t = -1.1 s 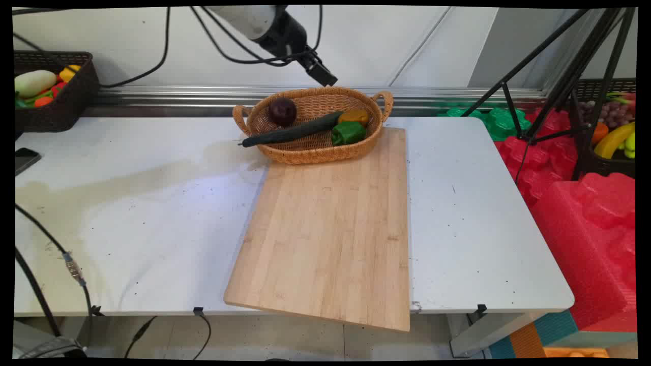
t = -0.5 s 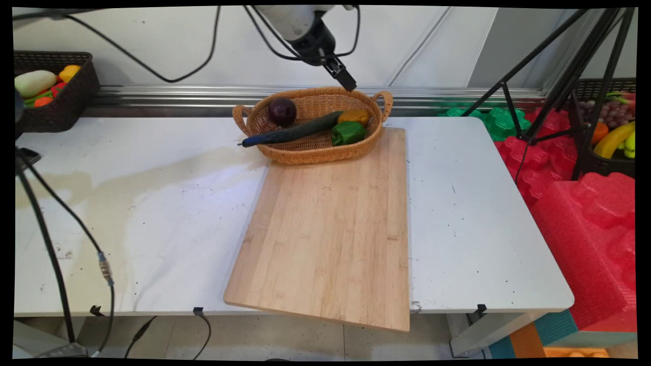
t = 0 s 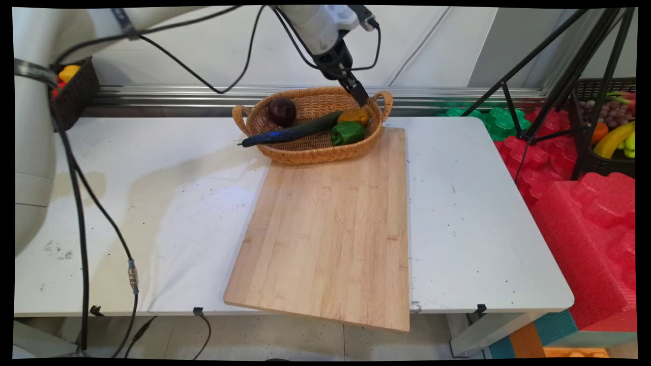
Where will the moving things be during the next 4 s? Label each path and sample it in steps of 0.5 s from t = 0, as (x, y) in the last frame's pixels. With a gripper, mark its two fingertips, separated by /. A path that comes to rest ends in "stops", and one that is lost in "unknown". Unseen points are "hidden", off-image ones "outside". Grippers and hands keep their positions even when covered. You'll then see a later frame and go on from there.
yellow potato: (354, 119) (354, 119) (353, 114) (352, 101) (350, 88) (332, 105) (308, 139) (318, 181) (327, 212)
robot gripper: (363, 106)/(365, 98) (365, 115)/(363, 107) (365, 116)/(361, 107) (364, 104)/(359, 95) (362, 91)/(358, 82) (342, 110)/(338, 100) (317, 147)/(313, 135) (323, 192)/(323, 178) (328, 225)/(331, 208)

